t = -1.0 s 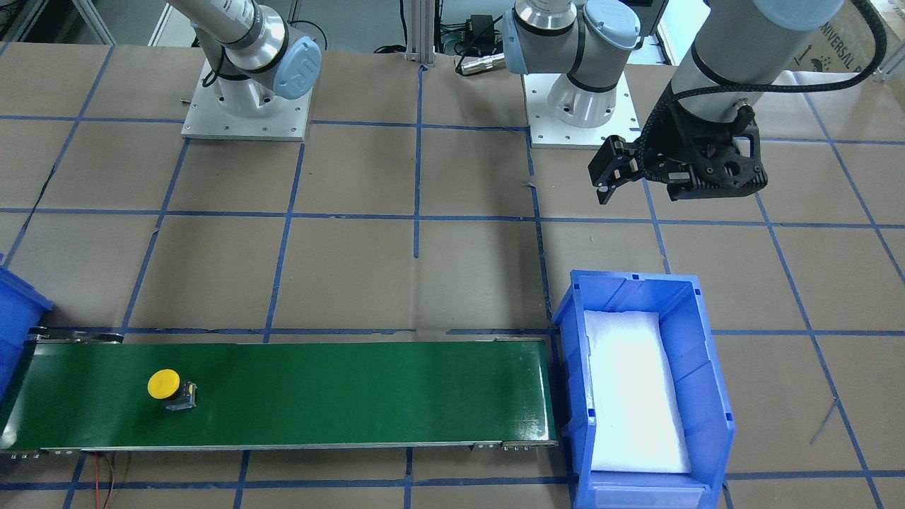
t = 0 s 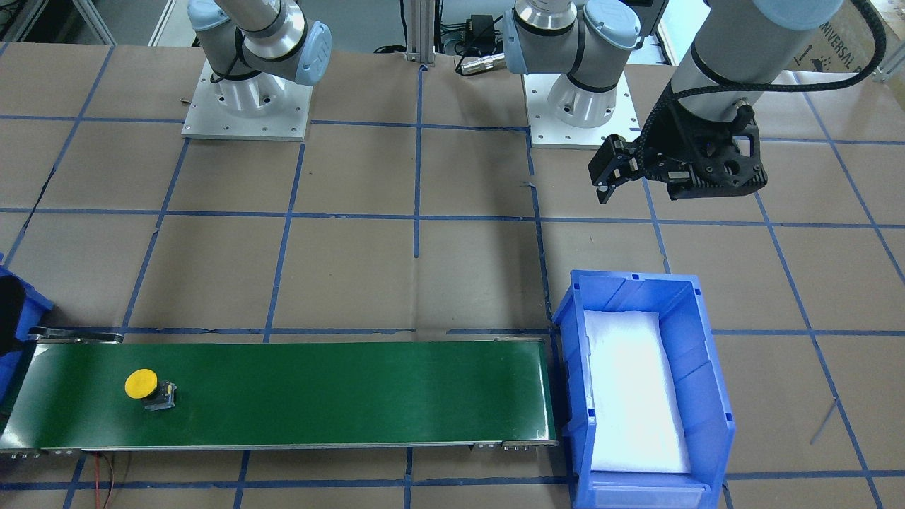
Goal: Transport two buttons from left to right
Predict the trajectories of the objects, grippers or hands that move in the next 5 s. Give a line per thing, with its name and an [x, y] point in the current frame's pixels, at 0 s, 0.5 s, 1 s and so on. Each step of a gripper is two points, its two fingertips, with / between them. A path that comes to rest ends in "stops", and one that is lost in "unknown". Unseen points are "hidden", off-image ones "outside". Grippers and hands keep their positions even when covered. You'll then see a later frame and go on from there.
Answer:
yellow push button: [149, 389] [140, 389] [130, 389] [120, 389] [110, 391] [101, 392] [93, 396] hidden hidden hidden hidden
robot's right gripper: [11, 352]/outside [39, 348]/[22, 411] [65, 348]/[47, 409] [77, 358]/[59, 418] [84, 381]/[68, 442] [97, 382]/[86, 442] [97, 382]/[89, 434] [89, 389]/[85, 413] outside outside outside

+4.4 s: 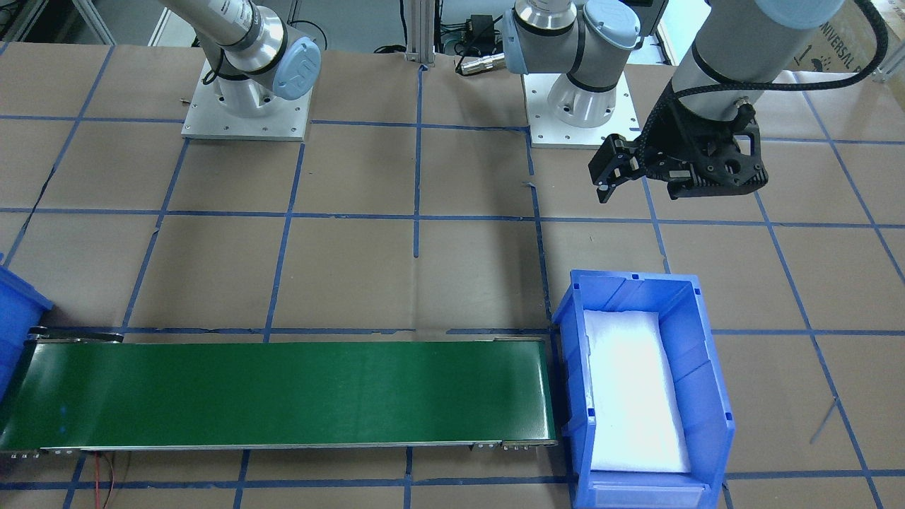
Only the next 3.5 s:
robot's right gripper: outside outside outside outside [14, 201]/outside [182, 190]/[109, 232] [243, 212]/[164, 228] [249, 219]/[171, 226]

